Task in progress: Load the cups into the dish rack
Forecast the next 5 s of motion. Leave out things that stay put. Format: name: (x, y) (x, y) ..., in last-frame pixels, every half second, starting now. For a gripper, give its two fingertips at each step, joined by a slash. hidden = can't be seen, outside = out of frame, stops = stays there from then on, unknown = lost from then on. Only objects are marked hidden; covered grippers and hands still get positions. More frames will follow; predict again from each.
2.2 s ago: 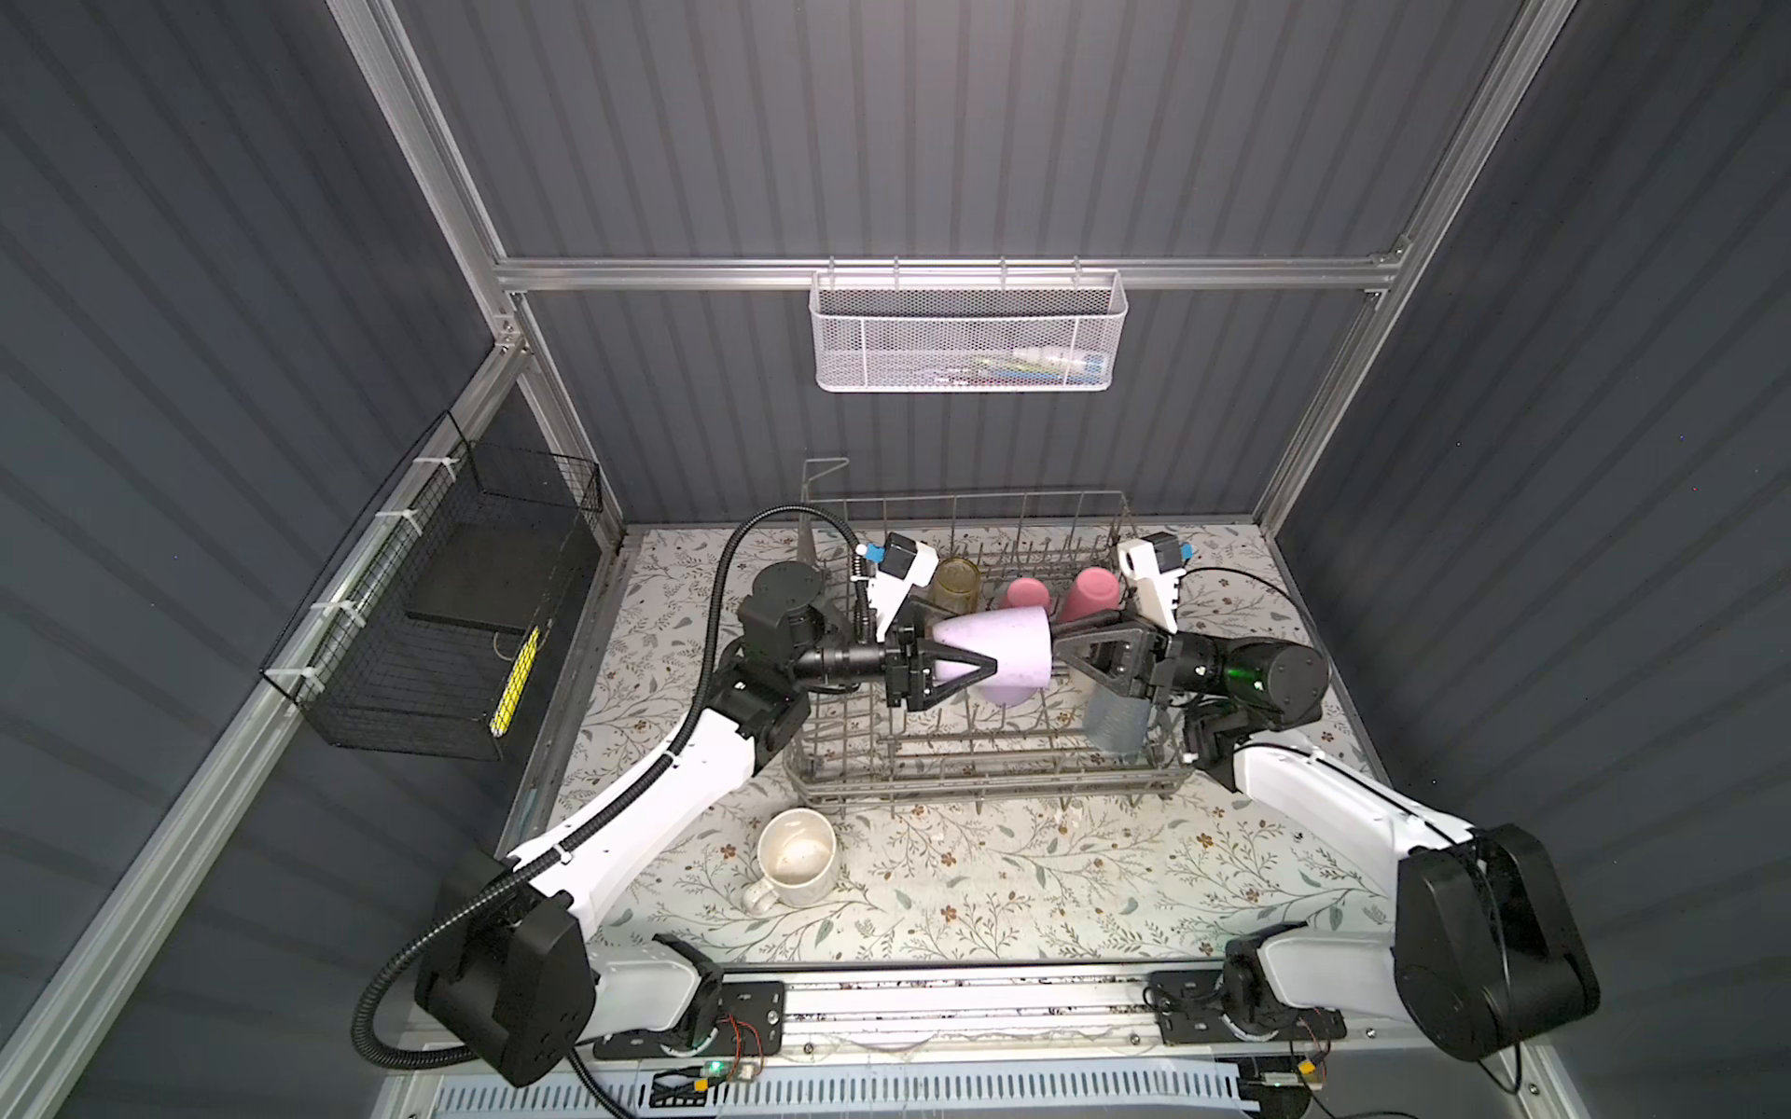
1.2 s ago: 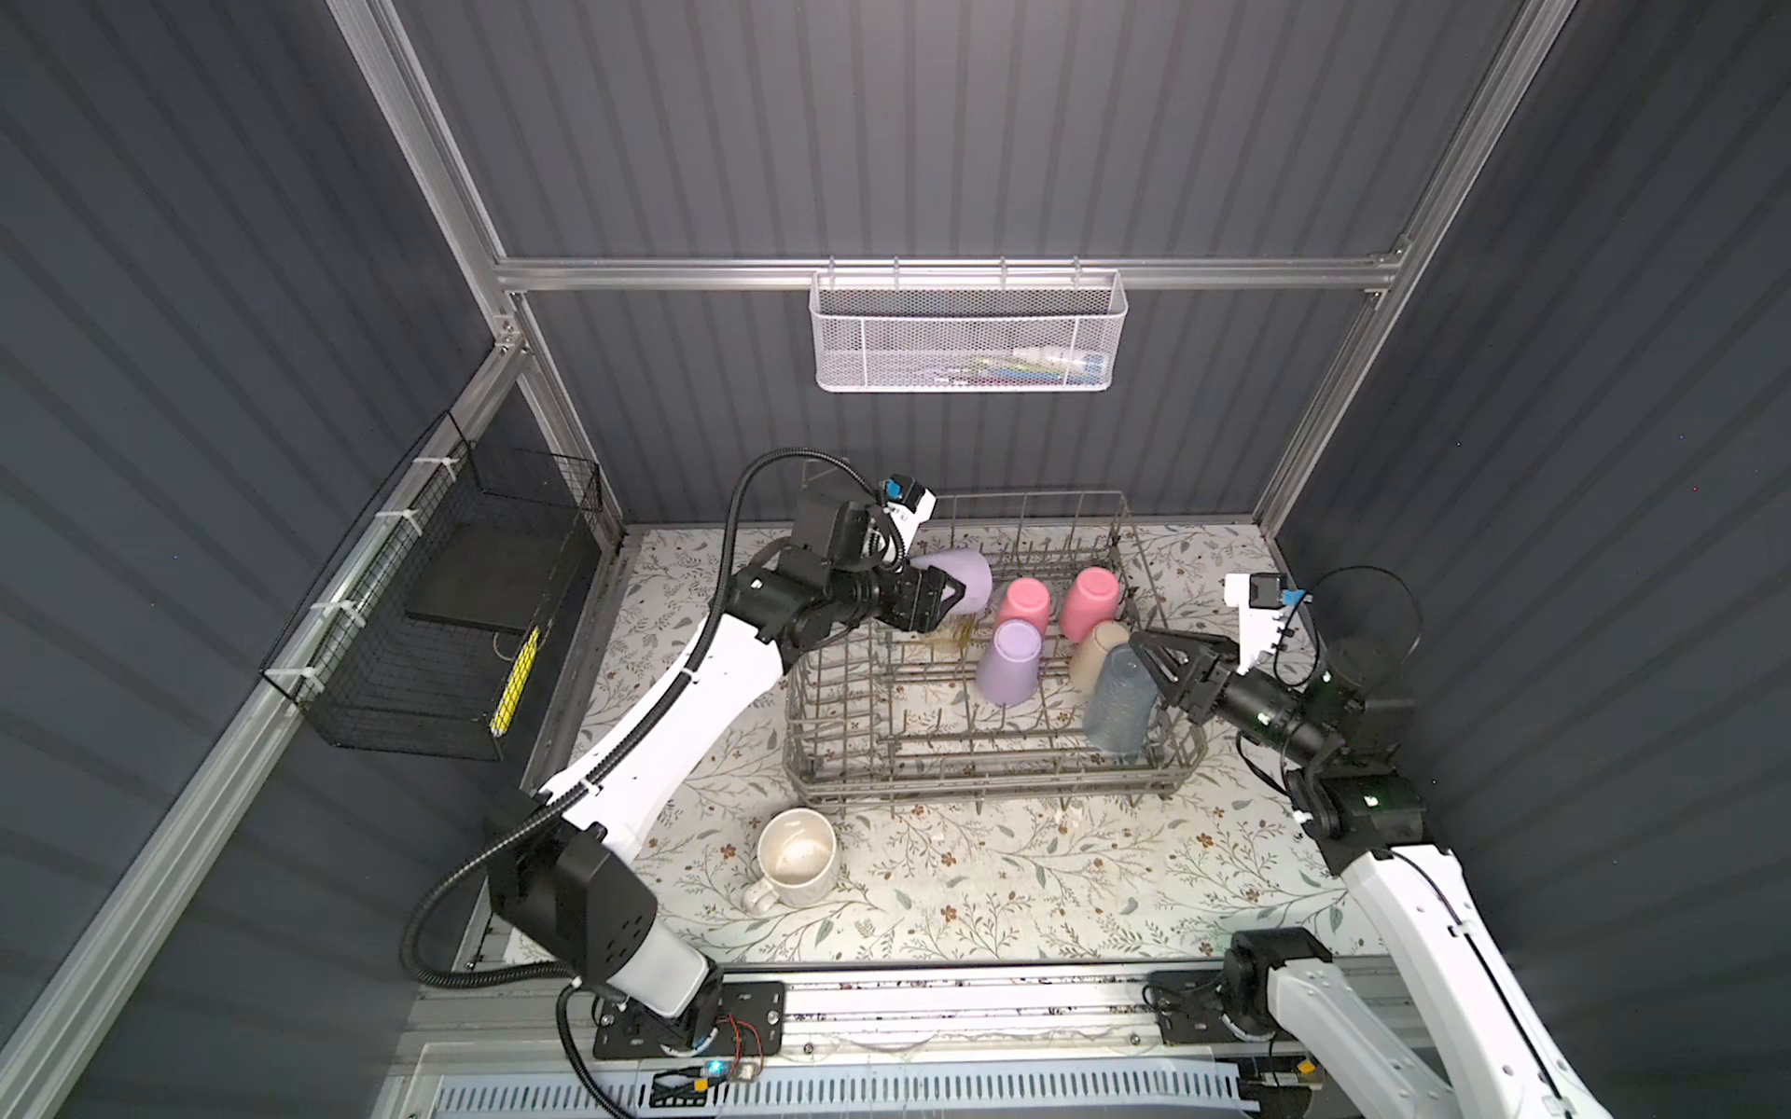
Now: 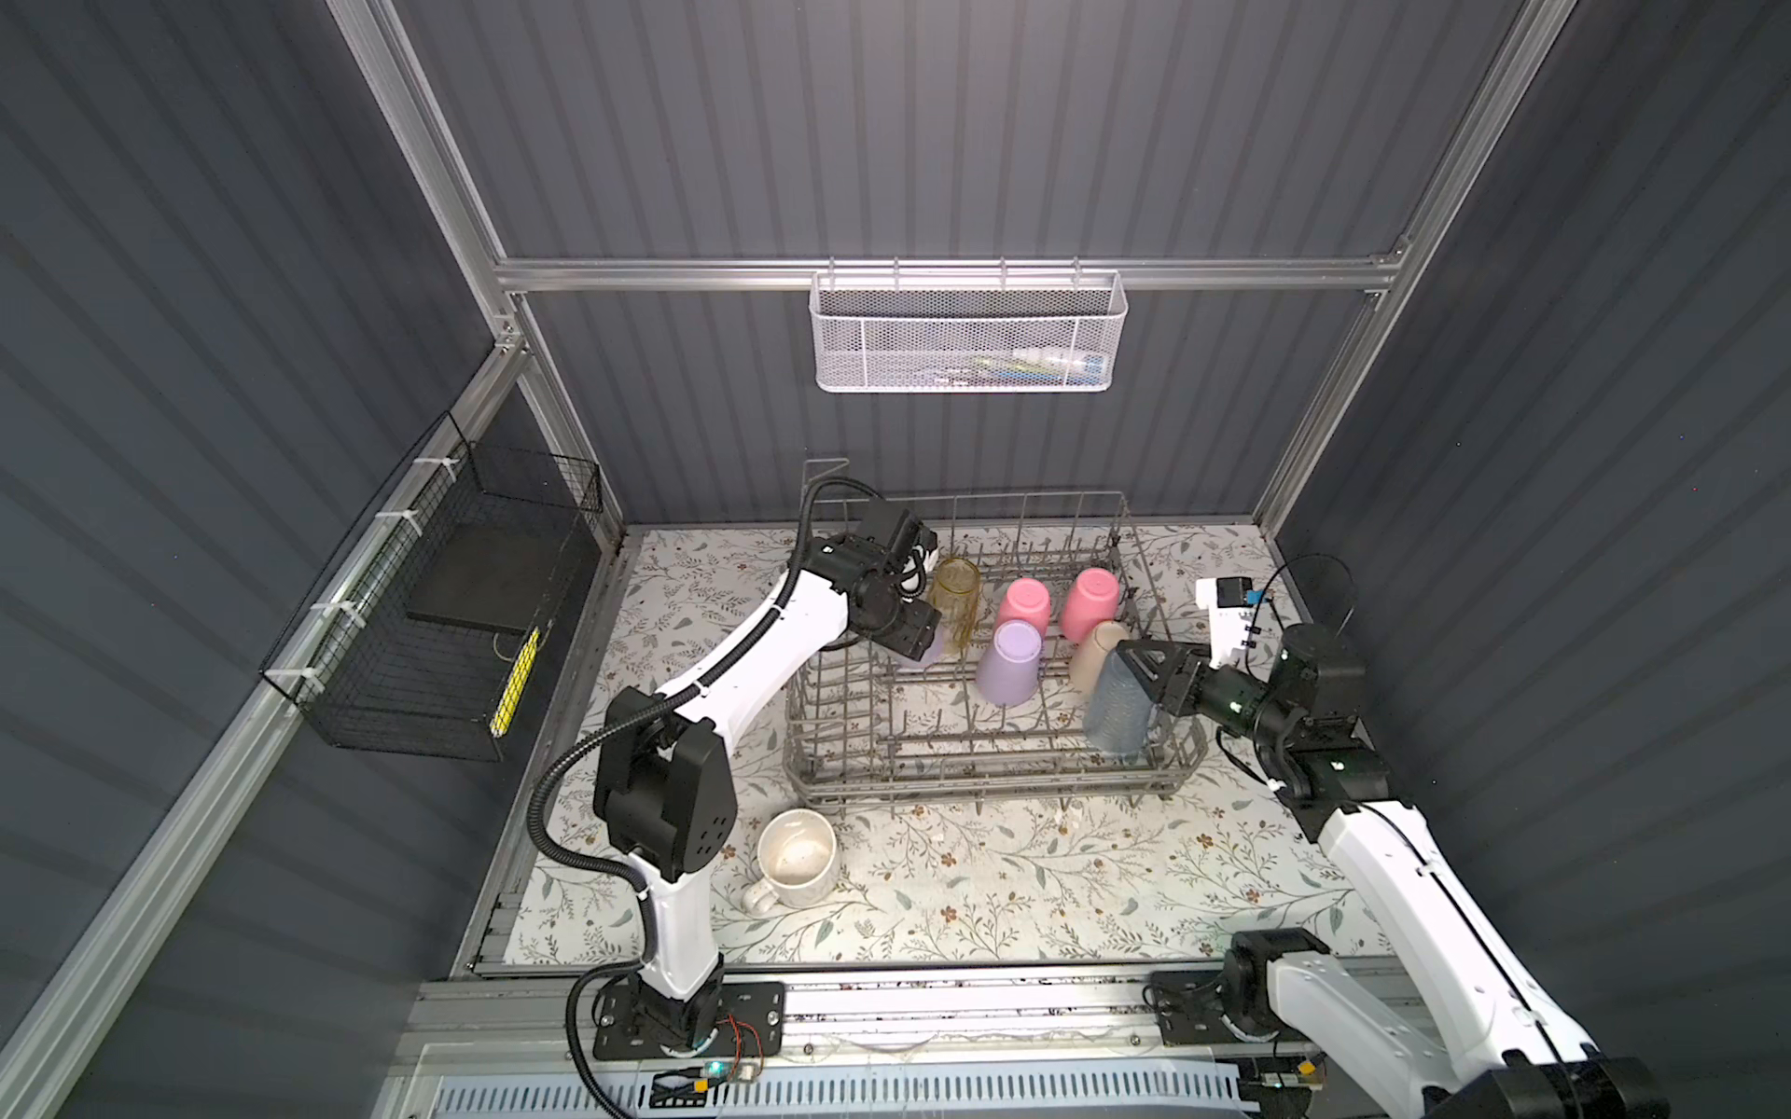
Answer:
robot's left gripper: (887, 622)/(929, 642) (887, 628)/(929, 647) (895, 635)/(935, 656) (894, 634)/(939, 658) (893, 632)/(943, 658) (884, 596)/(940, 623) (864, 590)/(924, 616) (842, 584)/(906, 605) (799, 569)/(871, 587) (753, 578)/(830, 588) (747, 584)/(825, 594)
robot's right gripper: (1119, 645)/(1135, 645) (1117, 646)/(1133, 646) (1115, 647)/(1131, 647) (1114, 647)/(1131, 648) (1114, 648)/(1131, 649) (1113, 649)/(1130, 650) (1094, 660)/(1110, 656) (987, 725)/(998, 694) (881, 816)/(883, 770) (813, 903)/(808, 858) (814, 916)/(807, 877)

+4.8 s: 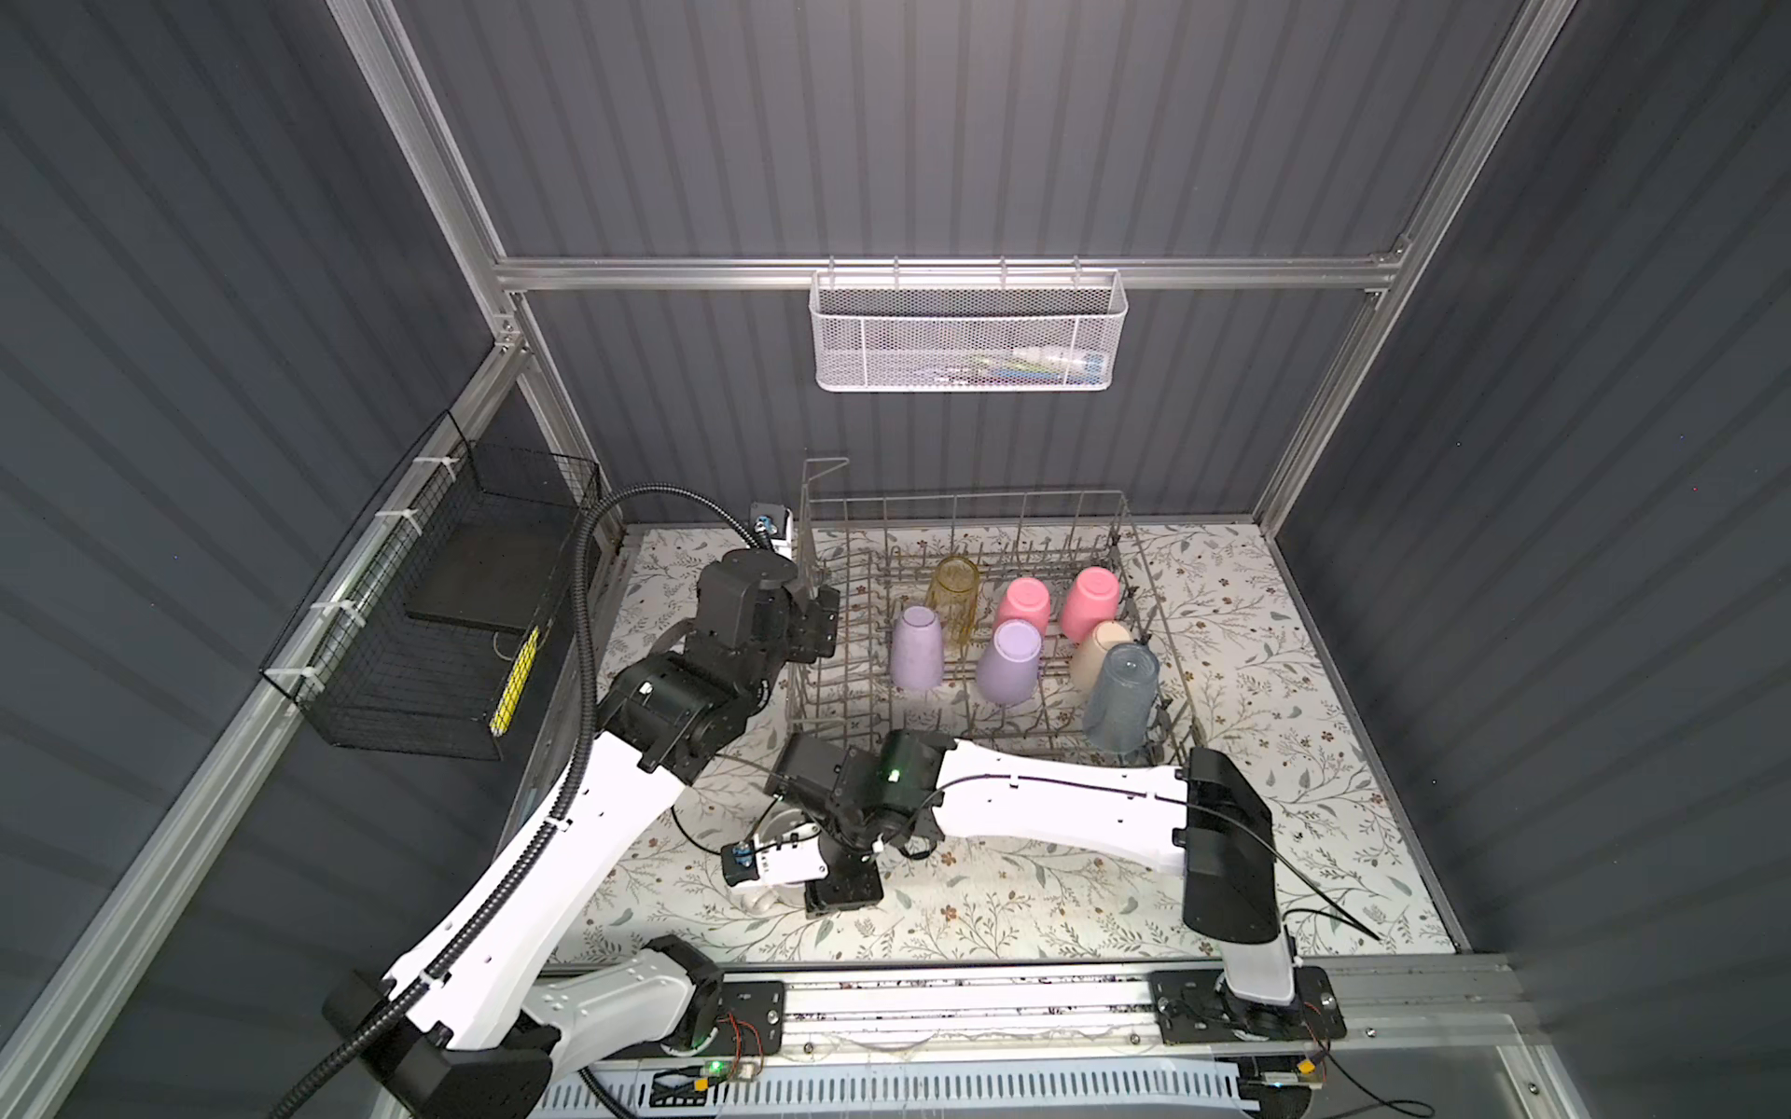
cream mug: (798, 856) (798, 856) (798, 856) (798, 855) (798, 852) (829, 795) (891, 699) (931, 652) (945, 650) stops
robot's left gripper: (746, 582)/(824, 591) (749, 585)/(827, 594) (748, 584)/(826, 593) (748, 584)/(826, 594) (751, 585)/(828, 595) (776, 585)/(851, 599) (853, 579)/(916, 610) (898, 588)/(947, 641) (910, 591)/(956, 645) (939, 613)/(971, 666) (945, 619)/(972, 675)
robot's right gripper: (812, 918)/(806, 876) (812, 913)/(806, 878) (803, 900)/(800, 881) (803, 898)/(801, 890) (813, 904)/(811, 896) (851, 800)/(851, 793) (912, 719)/(910, 716) (954, 659)/(952, 657) (974, 657)/(971, 655) stops

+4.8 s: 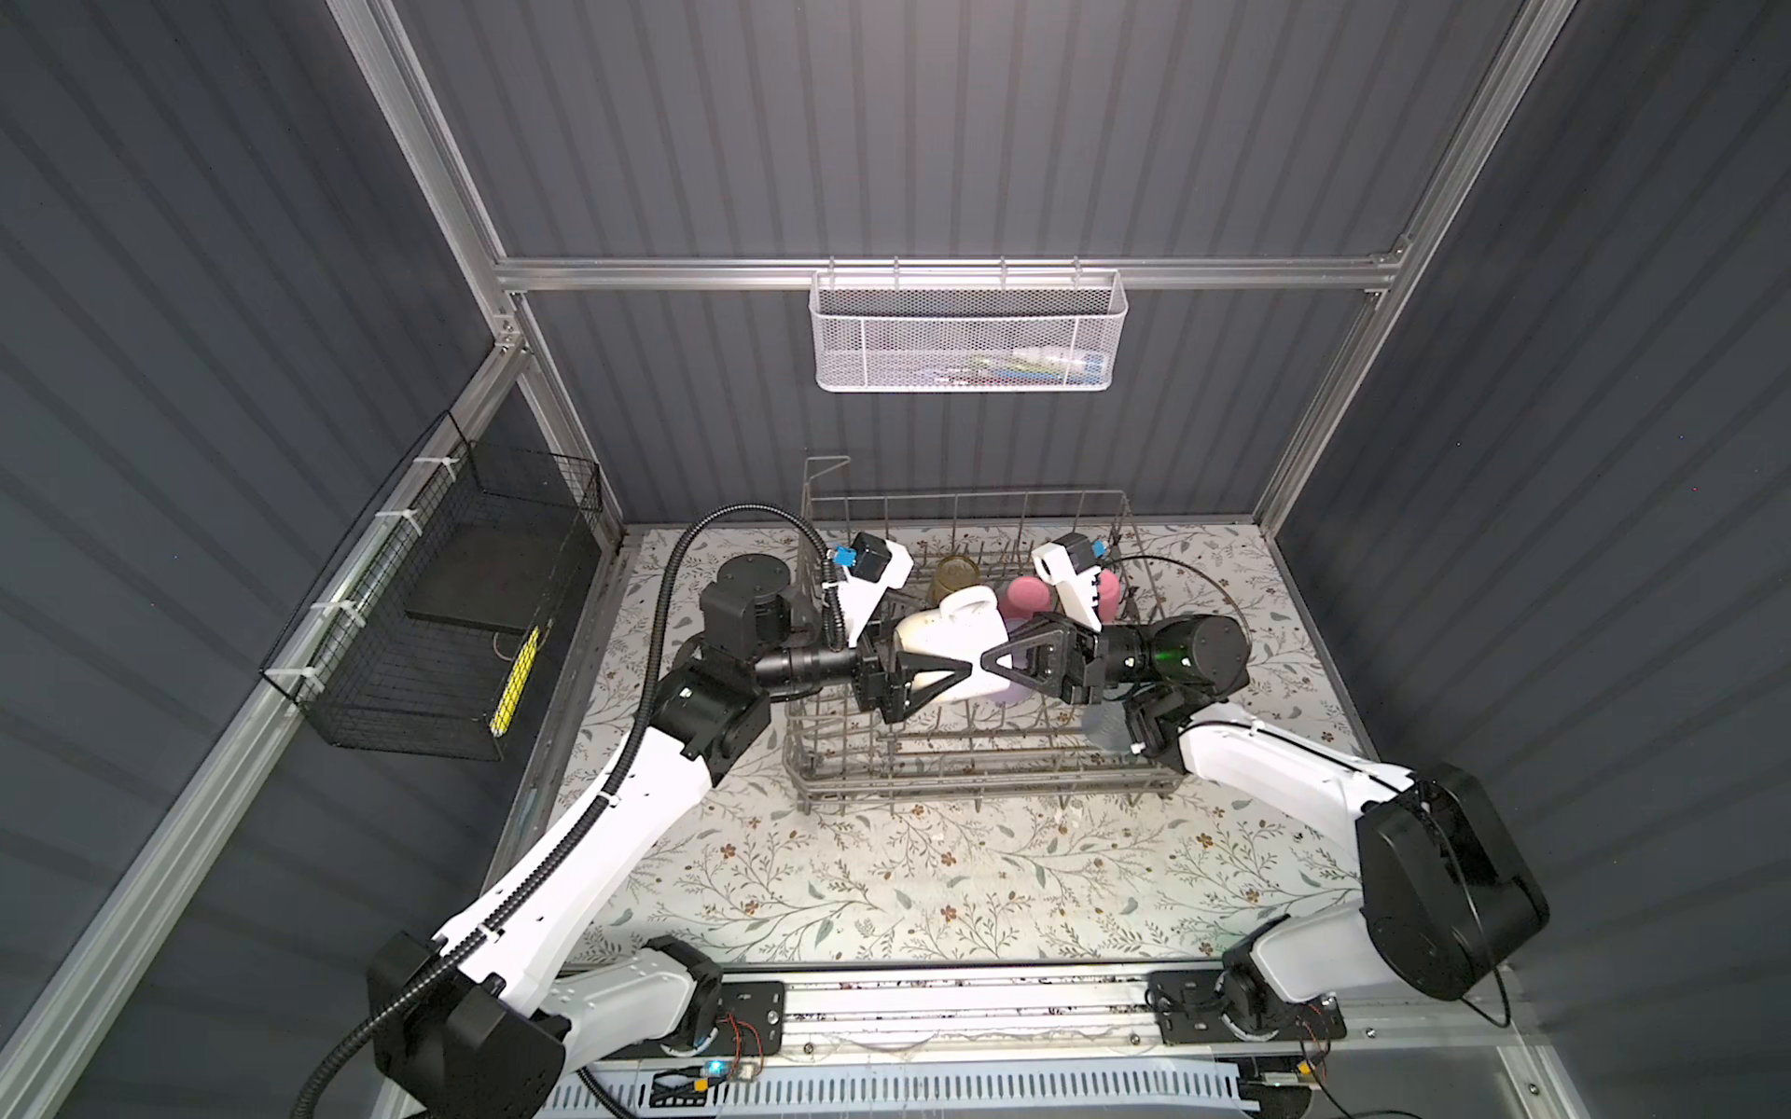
cream mug: (954, 646) (957, 646) (957, 646) (958, 646) (961, 647) (965, 649) (947, 649) (936, 659) (933, 683) (926, 695) (920, 699)
robot's left gripper: (943, 616)/(972, 671) (947, 621)/(973, 678) (953, 628)/(976, 683) (955, 627)/(976, 680) (955, 624)/(977, 676) (958, 630)/(980, 679) (930, 629)/(969, 668) (901, 637)/(949, 675) (914, 670)/(958, 716) (902, 671)/(945, 719) (900, 679)/(942, 726)
robot's right gripper: (981, 661)/(977, 658) (986, 661)/(982, 658) (986, 661)/(982, 658) (986, 660)/(983, 657) (990, 657)/(986, 653) (1045, 635)/(1038, 627) (1093, 620)/(1089, 614) (1099, 626)/(1100, 620) (1100, 635)/(1103, 630) stops

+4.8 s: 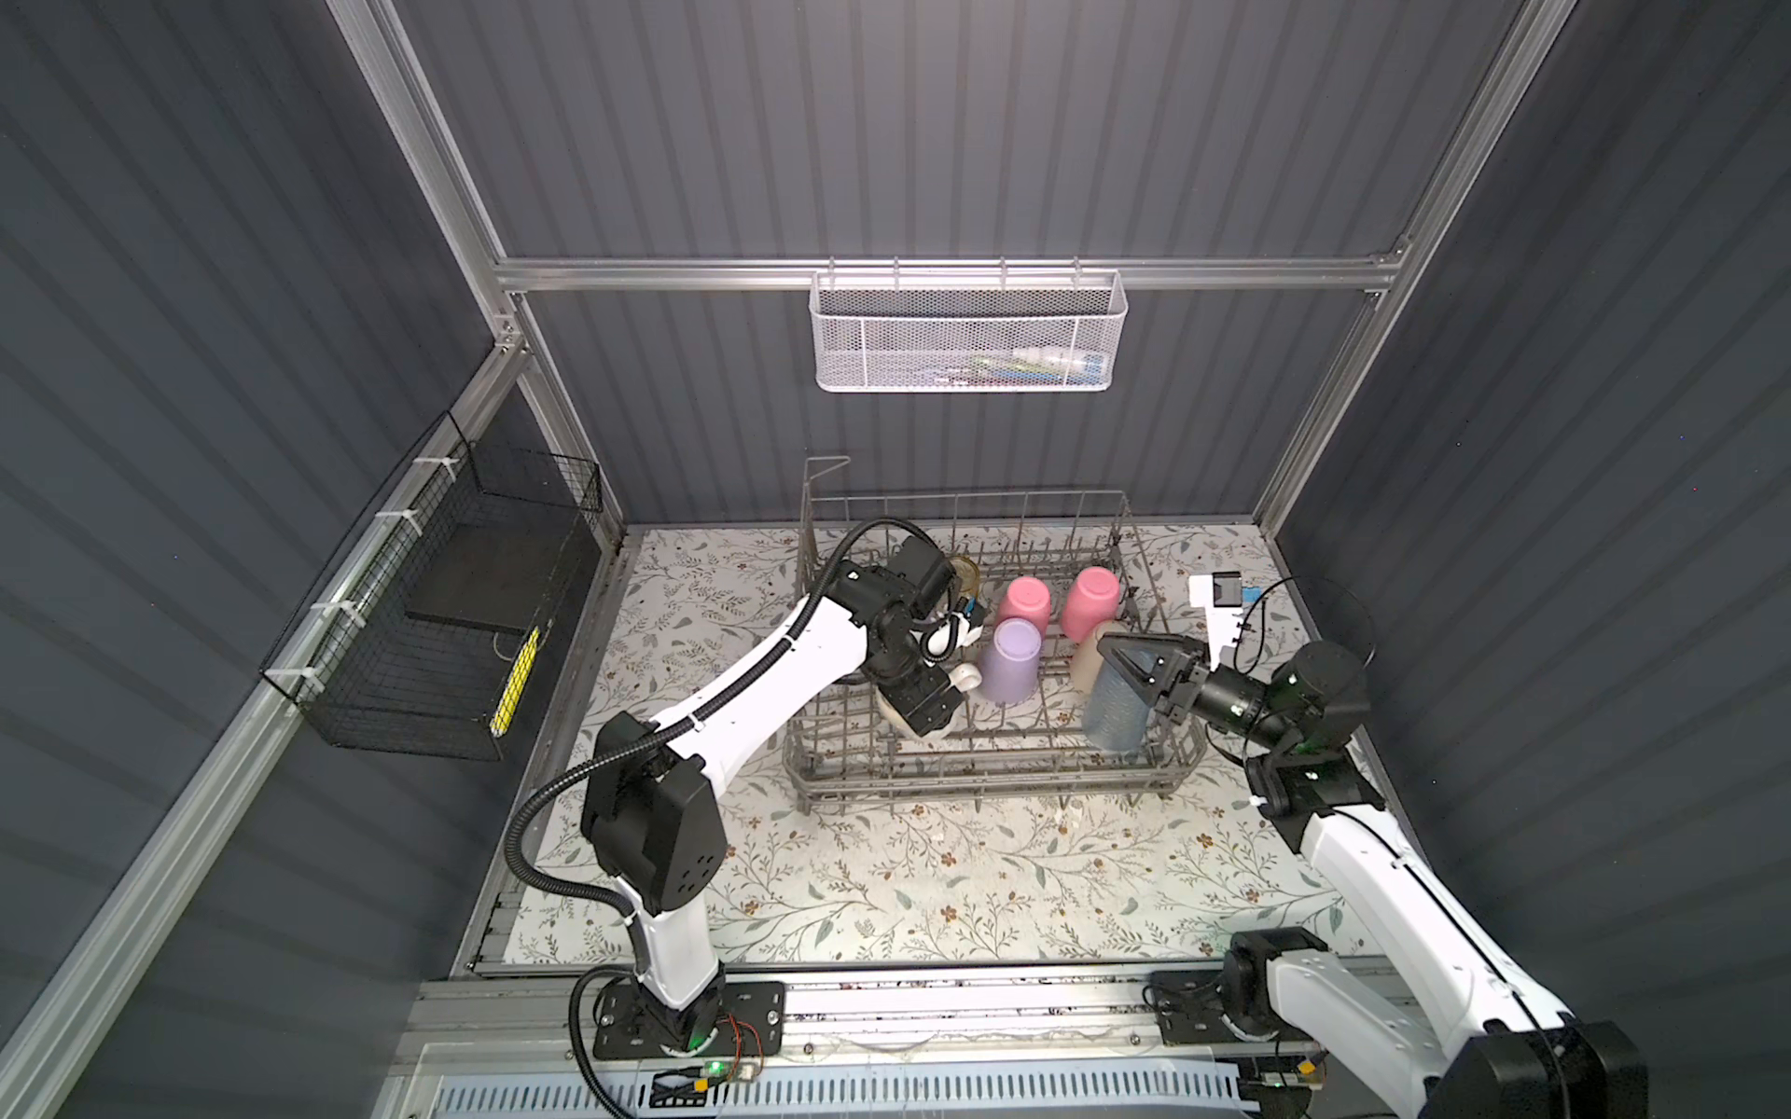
robot's left gripper: (900, 676)/(943, 723) (903, 683)/(944, 729) (900, 692)/(941, 737) (900, 696)/(940, 742) (900, 697)/(941, 742) (900, 695)/(945, 744) (902, 673)/(949, 723) (877, 627)/(932, 683) (760, 546)/(846, 582) (659, 569)/(742, 562) (652, 637)/(723, 623)
robot's right gripper: (1100, 643)/(1103, 638) (1100, 648)/(1103, 644) (1101, 652)/(1105, 647) (1101, 652)/(1105, 648) (1101, 653)/(1105, 648) (1101, 653)/(1105, 649) (1102, 653)/(1105, 648) (1102, 654)/(1106, 649) (1105, 655)/(1110, 651) (1134, 631)/(1149, 629) (1180, 628)/(1216, 636)

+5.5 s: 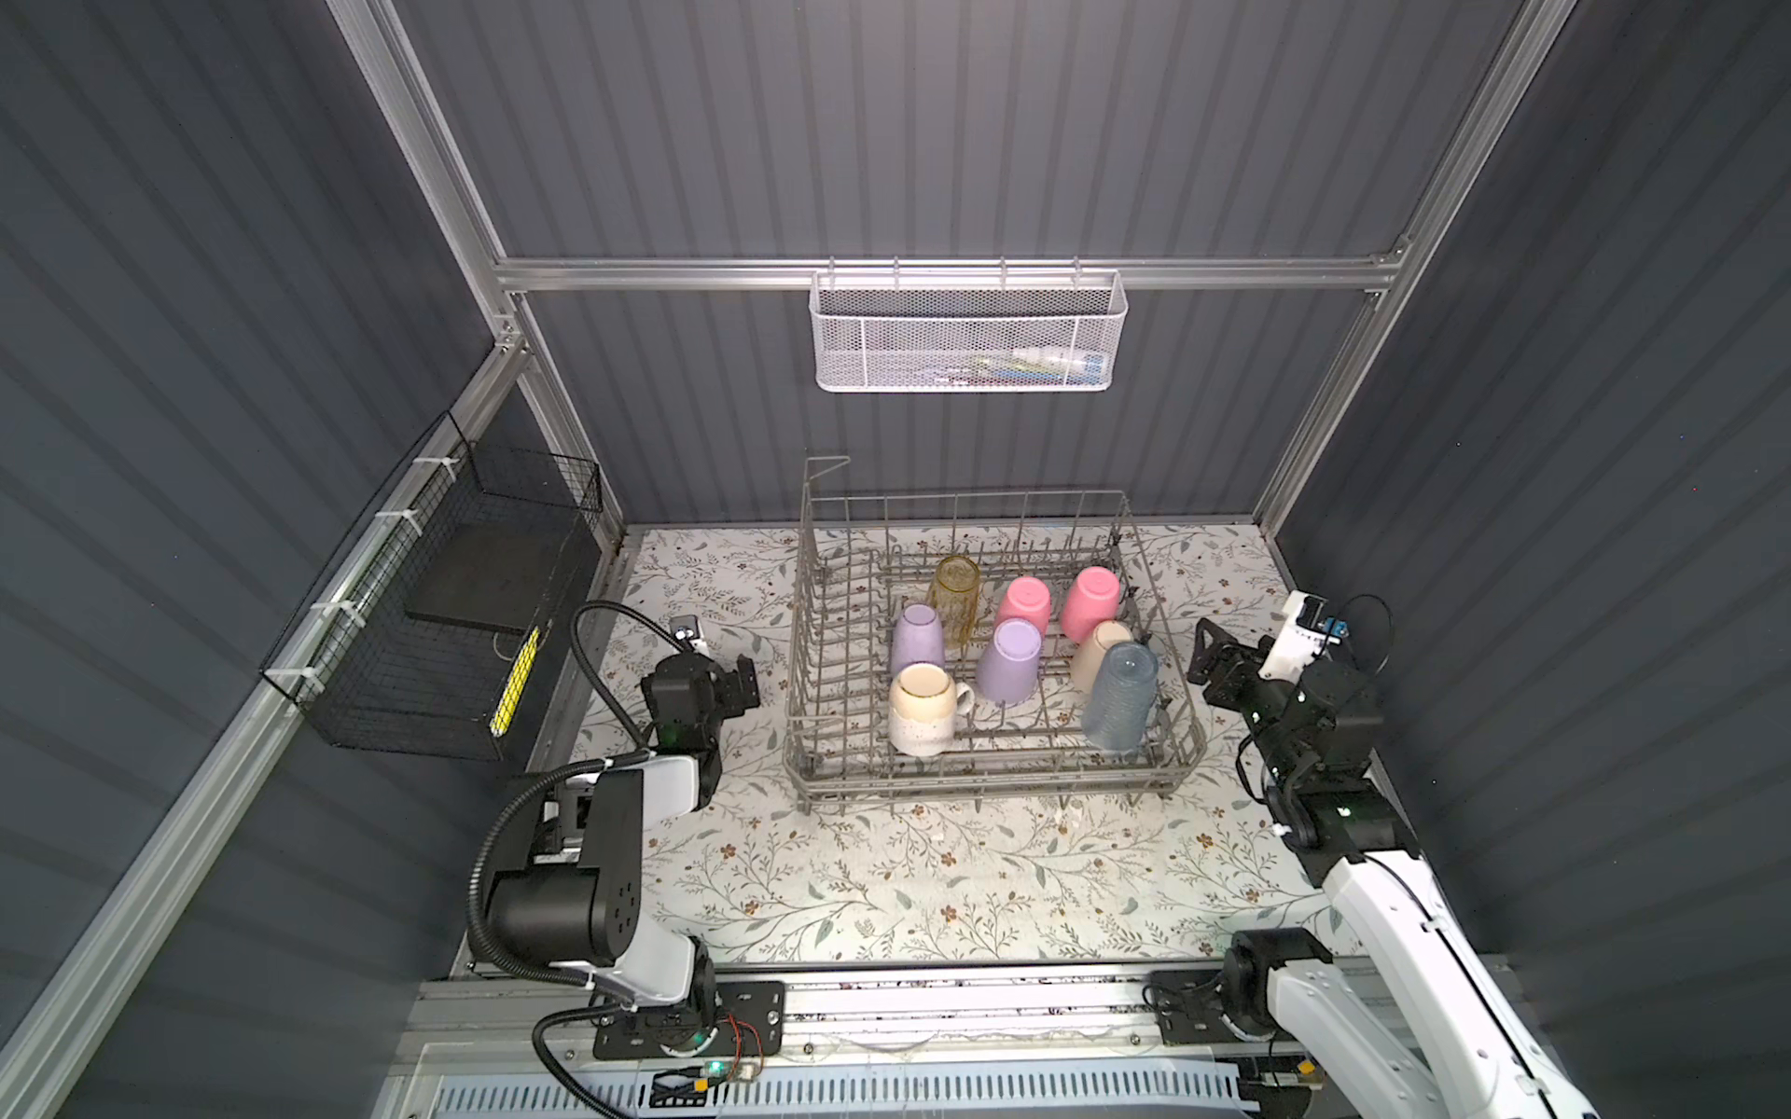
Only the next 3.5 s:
robot's right gripper: (1203, 622)/(1262, 638) (1203, 647)/(1281, 667) (1199, 627)/(1276, 646) (1198, 616)/(1273, 636) (1228, 649)/(1303, 680) (1201, 659)/(1274, 681) (1190, 661)/(1262, 678) (1183, 663)/(1254, 678)

